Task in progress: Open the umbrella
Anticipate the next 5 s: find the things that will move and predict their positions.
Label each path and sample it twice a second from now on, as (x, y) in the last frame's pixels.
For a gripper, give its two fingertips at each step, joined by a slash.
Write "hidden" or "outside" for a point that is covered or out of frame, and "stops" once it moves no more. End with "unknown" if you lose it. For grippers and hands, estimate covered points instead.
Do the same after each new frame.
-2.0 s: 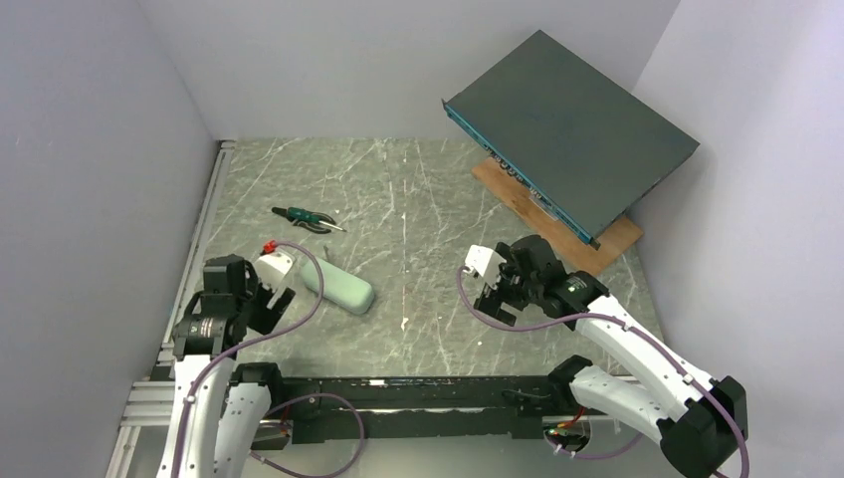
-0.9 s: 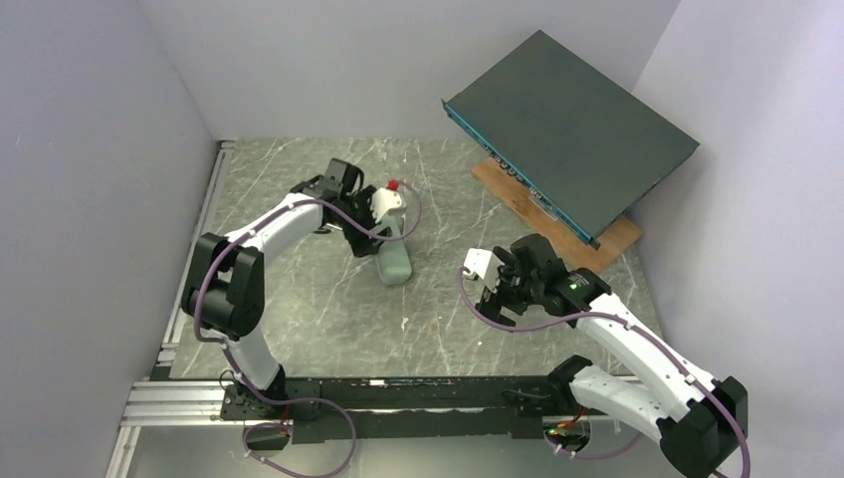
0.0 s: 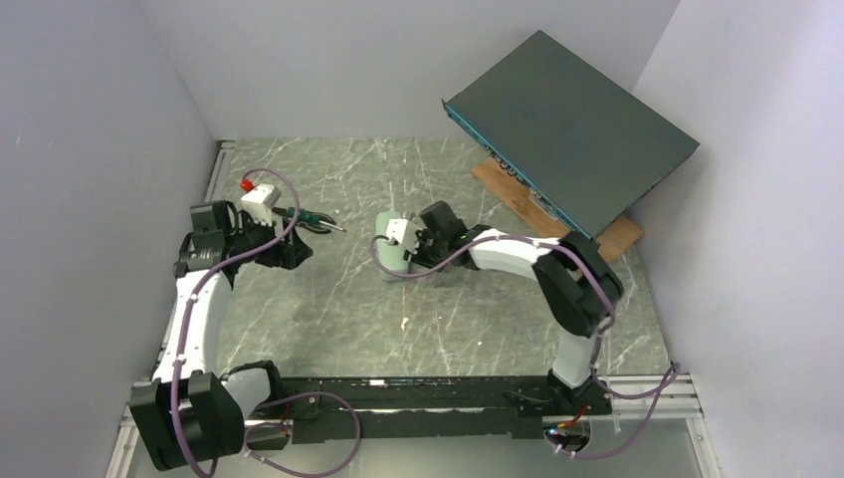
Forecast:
pale green umbrella case: (392, 246) (353, 235) (352, 235) (371, 244) (391, 254) stops
robot's left gripper: (286, 244)/(312, 251) (276, 259)/(301, 253) (299, 271)/(309, 267) (331, 257)/(338, 254) (376, 220)/(385, 220) (338, 260)/(346, 275) (366, 298)/(366, 306) (367, 275)/(368, 285) (370, 274)/(372, 283) (372, 273)/(374, 282) (374, 277)/(374, 277)
robot's right gripper: (422, 263)/(425, 252) (339, 251)/(343, 232) (362, 227)/(374, 210) (379, 262)/(388, 252) (399, 288)/(412, 274) (407, 257)/(422, 244) (400, 266)/(419, 263) (396, 261)/(407, 260) (401, 262)/(407, 262) stops

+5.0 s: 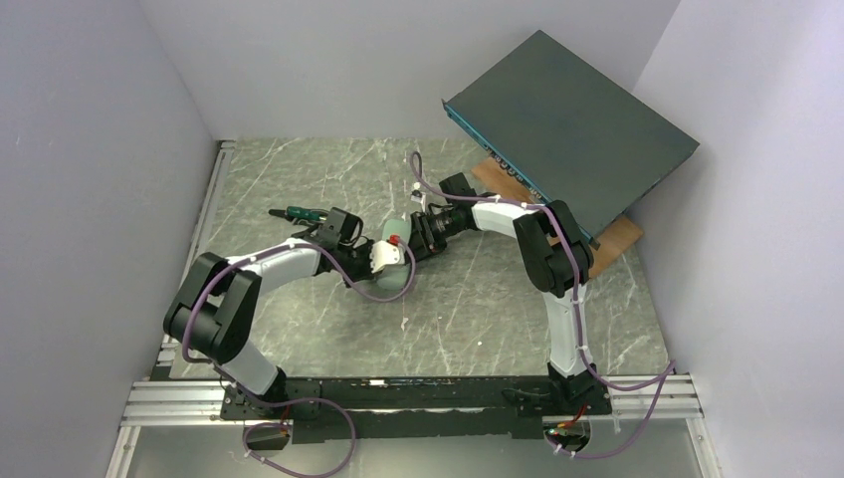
pale green umbrella case: (393, 255) (394, 254) (393, 251) (392, 250) (390, 248) (388, 244) (391, 239) (407, 229) (405, 233) (405, 235) (411, 238)
robot's left gripper: (374, 278)/(374, 278) (379, 291)/(379, 291) (367, 278)/(367, 278) (360, 268)/(360, 268) (361, 264)/(361, 264) (361, 265)/(361, 265) (365, 259)/(365, 259) (377, 248)/(377, 248) (374, 249)/(374, 249) stops
robot's right gripper: (403, 263)/(408, 263) (403, 263)/(409, 264) (404, 264)/(416, 265) (422, 264)/(431, 239) (414, 254)/(407, 221) (408, 240)/(403, 225) (410, 233)/(410, 230) (431, 276)/(424, 250) (413, 241)/(402, 207) (413, 240)/(406, 223) (410, 248)/(412, 228)

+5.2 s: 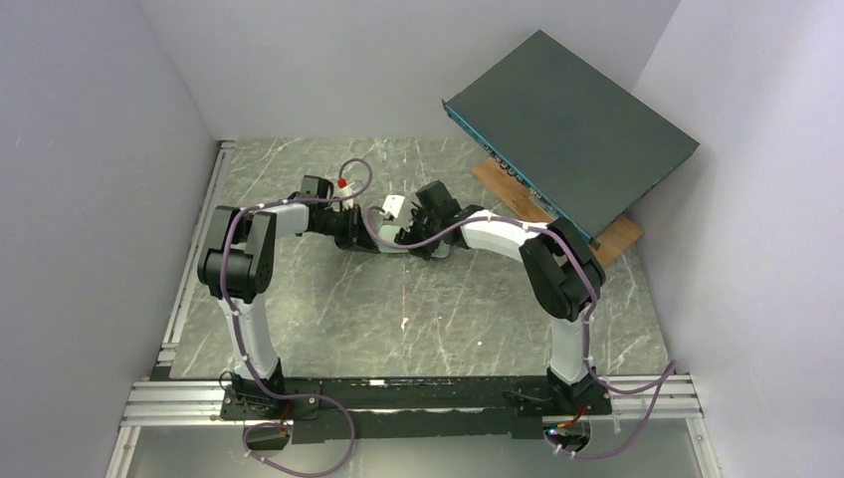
robot's left gripper: (379, 250)/(379, 250) (379, 240)/(379, 240) (378, 241)/(378, 241) (373, 248)/(373, 248) (379, 252)/(379, 252) (389, 257)/(389, 257) (399, 287)/(399, 287) (369, 239)/(390, 263) (369, 229)/(388, 255) (384, 265)/(394, 282) (398, 256)/(406, 269)
robot's right gripper: (411, 252)/(418, 234) (419, 258)/(430, 238) (417, 253)/(421, 249) (417, 255)/(419, 253) (415, 254)/(418, 252) (413, 252)/(418, 251) (415, 241)/(420, 240) (413, 241)/(431, 236) (401, 223)/(417, 218) (408, 242)/(417, 240) (408, 244)/(418, 242)

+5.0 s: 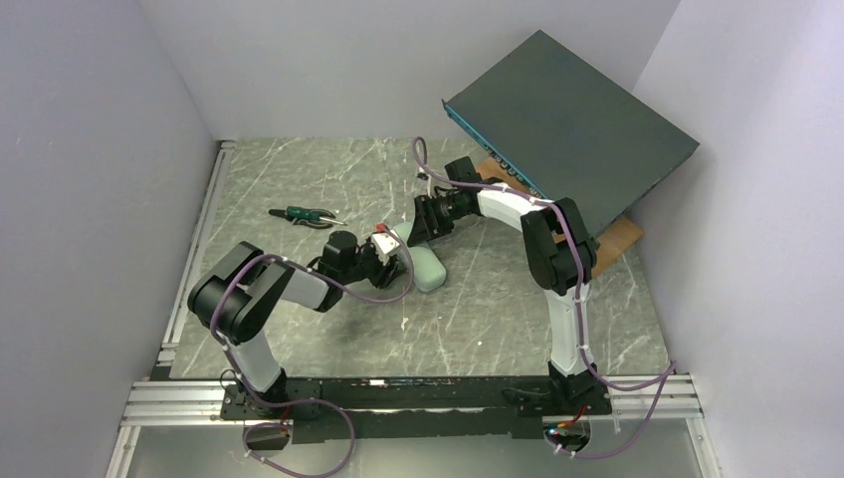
robot's left gripper: (397, 256)/(406, 269) (404, 264)/(404, 264) (415, 286)/(416, 290) (406, 267)/(411, 275) (400, 259)/(404, 264) (404, 256)/(409, 263) (411, 263)/(411, 263) (419, 277)/(419, 277) (431, 298)/(431, 298) (393, 278)/(399, 289) (394, 237)/(400, 241)
robot's right gripper: (408, 244)/(418, 242) (409, 244)/(418, 242) (409, 243)/(419, 242) (410, 244)/(421, 242) (413, 242)/(423, 240) (413, 242)/(423, 240) (414, 241)/(424, 239) (414, 241)/(424, 240) (412, 242)/(423, 242) (422, 258)/(444, 254) (443, 271)/(447, 266)

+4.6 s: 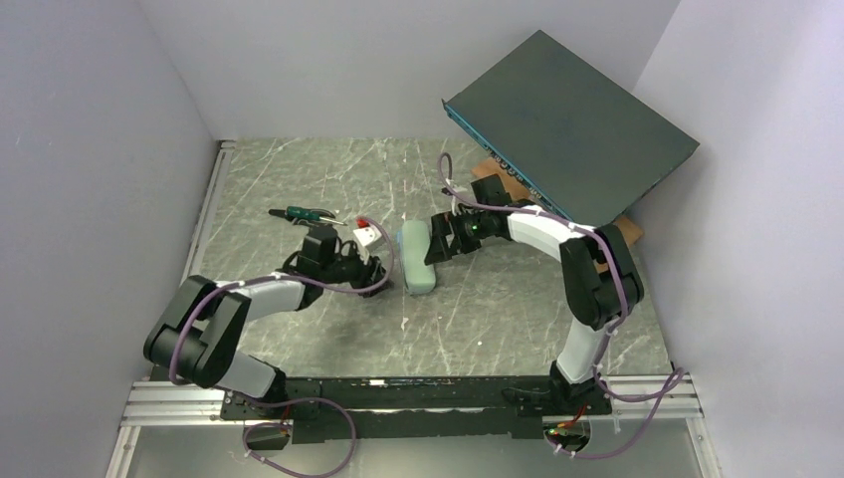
pale green umbrella case: (417, 257) (417, 263) (414, 263) (414, 256) (417, 260) (431, 269) (437, 276) stops
robot's left gripper: (386, 272)/(394, 284) (398, 236)/(404, 240) (395, 233)/(406, 239) (363, 241)/(374, 254) (377, 267)/(386, 279) (386, 273)/(392, 285) (396, 281)/(399, 290) (402, 283)/(404, 290) (402, 304)/(402, 304) (398, 289)/(402, 302) (405, 279)/(407, 296)
robot's right gripper: (426, 261)/(447, 254) (440, 275)/(443, 270) (408, 293)/(413, 281) (407, 242)/(414, 219) (421, 263)/(421, 246) (439, 269)/(436, 262) (445, 277)/(442, 271) stops

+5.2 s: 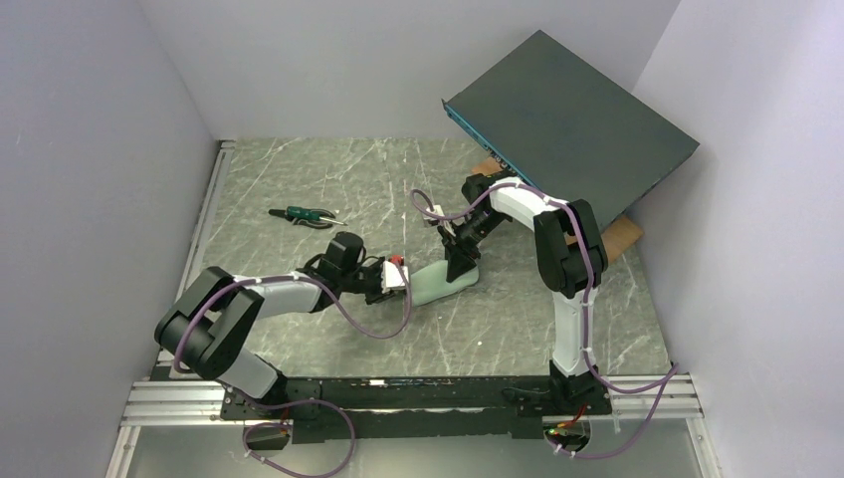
robot's left gripper: (404, 283)/(405, 293) (402, 293)/(402, 293) (399, 294)/(400, 296) (402, 291)/(404, 303) (404, 294)/(404, 294) (413, 313)/(413, 313) (398, 294)/(402, 303) (403, 288)/(406, 297) (405, 291)/(405, 291) (408, 304)/(408, 304) (412, 296)/(412, 296)

